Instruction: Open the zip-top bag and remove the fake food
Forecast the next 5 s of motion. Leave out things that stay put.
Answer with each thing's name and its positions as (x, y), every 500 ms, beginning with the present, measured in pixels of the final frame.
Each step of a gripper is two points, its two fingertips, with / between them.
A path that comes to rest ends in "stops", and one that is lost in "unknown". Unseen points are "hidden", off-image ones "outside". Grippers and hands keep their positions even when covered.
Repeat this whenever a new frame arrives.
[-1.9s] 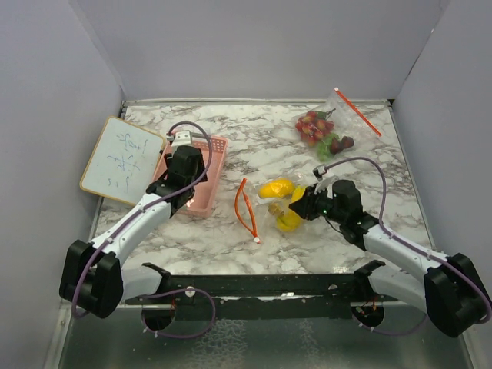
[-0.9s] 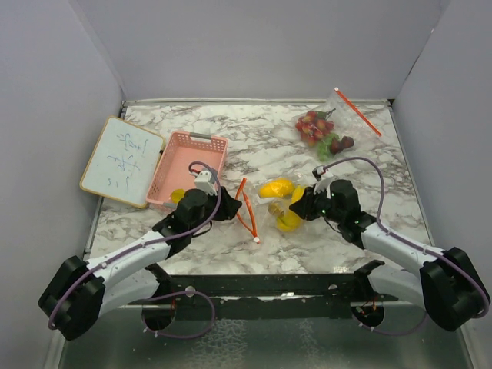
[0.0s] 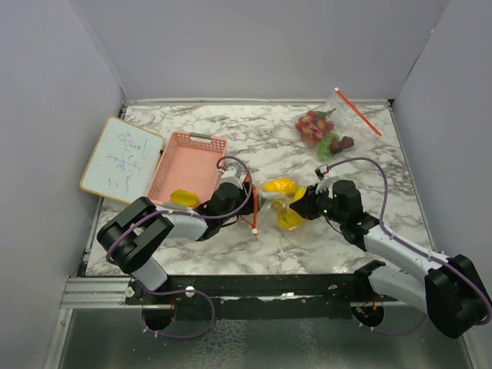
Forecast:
orange-yellow fake mango: (280, 186) (283, 185) (285, 185) (284, 187) (282, 188) (269, 191) (245, 190) (205, 178) hidden (192, 180) (195, 179)
robot's left gripper: (255, 200)/(265, 199) (258, 195)/(269, 193) (260, 195)/(271, 193) (261, 196)/(276, 192) (263, 195)/(275, 192) (259, 200)/(269, 198) (239, 200)/(250, 198) (196, 190)/(211, 187) (178, 189)/(202, 181) (222, 191)/(229, 190) (240, 207)/(245, 207)
robot's right gripper: (290, 205)/(292, 204) (292, 203)/(294, 202) (289, 173)/(293, 173) (286, 192)/(289, 192) (285, 194)/(288, 194) (285, 195)/(288, 195) (283, 192)/(285, 192) (283, 192)/(286, 192) (284, 194)/(287, 194) (287, 187)/(289, 187) (292, 181)/(299, 181)

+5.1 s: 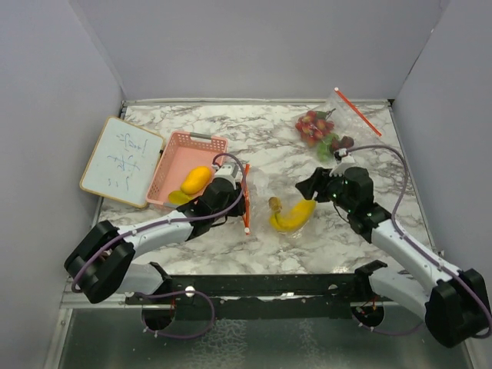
clear zip-top bag with orange zipper: (279, 202) (282, 201) (284, 200) (293, 199) (304, 198) (305, 196) (305, 195) (306, 195) (309, 194) (311, 195) (315, 196)
yellow fake banana bunch: (293, 216) (293, 216) (294, 214) (299, 210) (310, 206) (313, 203) (314, 202) (314, 202) (317, 203) stops
robot's left gripper: (244, 203)/(249, 203) (251, 199)/(256, 200) (255, 202)/(260, 202) (255, 202)/(271, 202) (259, 204)/(277, 204) (261, 204)/(275, 204) (270, 188)/(272, 188) (280, 191)/(281, 191) (285, 193)/(296, 193) (288, 194)/(299, 193) (296, 192)/(306, 193)
robot's right gripper: (297, 184)/(308, 184) (307, 212)/(319, 215) (304, 226)/(305, 227) (307, 201)/(307, 201) (311, 208)/(311, 208) (313, 206)/(325, 209) (320, 202)/(329, 204) stops

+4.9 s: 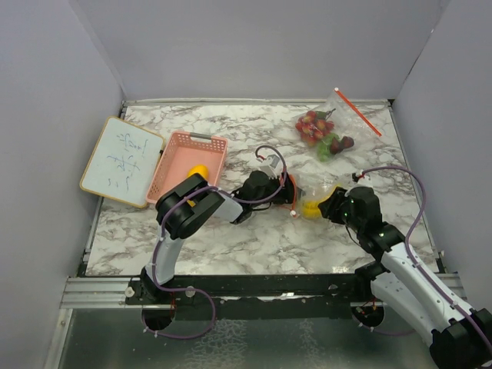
clear zip-top bag with orange zipper: (314, 196) (315, 195) (304, 198) (287, 198) (293, 190) (295, 192) (297, 194) (295, 195) (292, 197) (282, 201) (264, 145)
orange-yellow fake mango: (196, 179) (196, 179) (196, 179) (196, 179) (196, 179) (194, 179) (189, 171) (191, 167) hidden (189, 167) (189, 167)
yellow fake banana bunch: (320, 204) (319, 206) (308, 205) (275, 201) (251, 199) (217, 180) (195, 168) (200, 171) stops
robot's left gripper: (293, 193)/(305, 193) (301, 194)/(304, 194) (284, 193)/(287, 194) (253, 186)/(256, 187) (225, 187)/(228, 187) (192, 171)/(195, 170) (168, 168)/(172, 166) (166, 163)/(184, 154) (200, 167)/(218, 161) (206, 167)/(223, 162) (207, 169)/(224, 164)
robot's right gripper: (320, 205)/(327, 206) (320, 205)/(326, 206) (322, 203)/(325, 204) (321, 200)/(322, 200) (327, 190)/(328, 190) (334, 184)/(334, 184) (332, 192)/(333, 193) (334, 171)/(342, 174) (303, 172)/(320, 173) (294, 192)/(297, 192) (278, 145)/(278, 145)

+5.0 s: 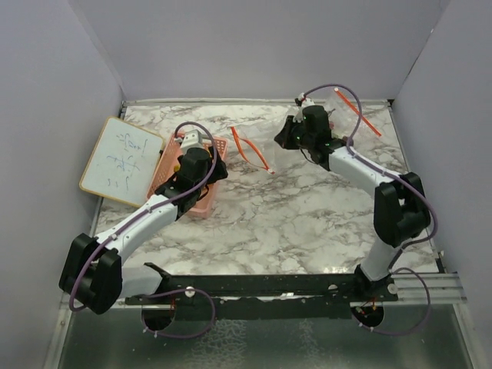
zip-top bag of red, green and purple fake fruit: (336, 128) (336, 128) (336, 128) (328, 144) (320, 169) (320, 169) (320, 169) (318, 168) (314, 164) (313, 163) (272, 189)
robot's left gripper: (207, 169)/(225, 164) (204, 174)/(223, 168) (205, 171)/(224, 165) (205, 170)/(223, 164) (207, 173)/(226, 168) (209, 174)/(227, 169) (209, 174)/(227, 170) (208, 173)/(227, 169) (218, 154)/(243, 156) (228, 142)/(252, 149) (221, 147)/(246, 156)
robot's right gripper: (275, 139)/(276, 139) (303, 117)/(318, 122) (329, 119)/(342, 127) (307, 150)/(320, 156) (312, 147)/(329, 153) (350, 173)/(364, 185) (346, 172)/(353, 179) (345, 175)/(345, 175) (324, 161)/(324, 161) (315, 143)/(315, 142) (286, 174)/(286, 174)

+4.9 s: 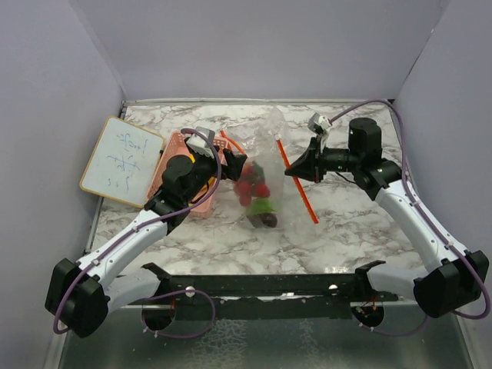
zip-top bag of red, green and purple fake fruit: (272, 188) (274, 194) (275, 197) (275, 199) (274, 200) (274, 200) (275, 198) (273, 191) (269, 188) stops
robot's left gripper: (221, 147)/(246, 156) (241, 147)/(261, 165) (258, 149)/(273, 170) (267, 140)/(276, 160) (277, 147)/(272, 166) (295, 156)/(287, 170) (285, 169)/(285, 169) (264, 150)/(264, 150) (258, 149)/(258, 149) stops
robot's right gripper: (285, 171)/(285, 171) (289, 177)/(289, 177) (290, 177)/(290, 176) (286, 182)/(286, 182) (283, 186)/(283, 186) (282, 188)/(282, 187) (282, 187)/(282, 187) (286, 177)/(289, 172) (271, 167)/(278, 156) (253, 153)/(263, 143) (250, 141)/(257, 135)

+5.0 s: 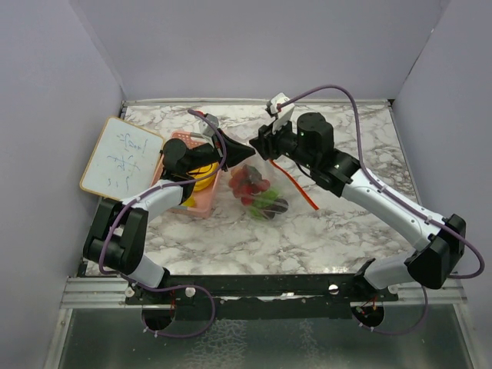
zip-top bag of red, green and purple fake fruit: (268, 184) (268, 184) (268, 184) (267, 184) (265, 184) (262, 178) (258, 169) (251, 159) (243, 154) (242, 152) (259, 155)
robot's left gripper: (255, 150)/(255, 150) (255, 150)/(255, 150) (255, 151)/(255, 151) (255, 150)/(255, 150) (254, 147)/(254, 147) (253, 141)/(253, 141) (249, 135)/(249, 135) (241, 125)/(241, 125) (225, 116)/(225, 116) (224, 115)/(224, 115) (254, 125)/(254, 125)
robot's right gripper: (249, 141)/(257, 135) (249, 143)/(256, 137) (253, 143)/(254, 142) (256, 145)/(257, 145) (257, 147)/(258, 147) (261, 150)/(262, 149) (257, 147)/(257, 146) (255, 151)/(256, 150) (266, 163)/(267, 163) (284, 182)/(284, 181) (293, 181)/(298, 178)

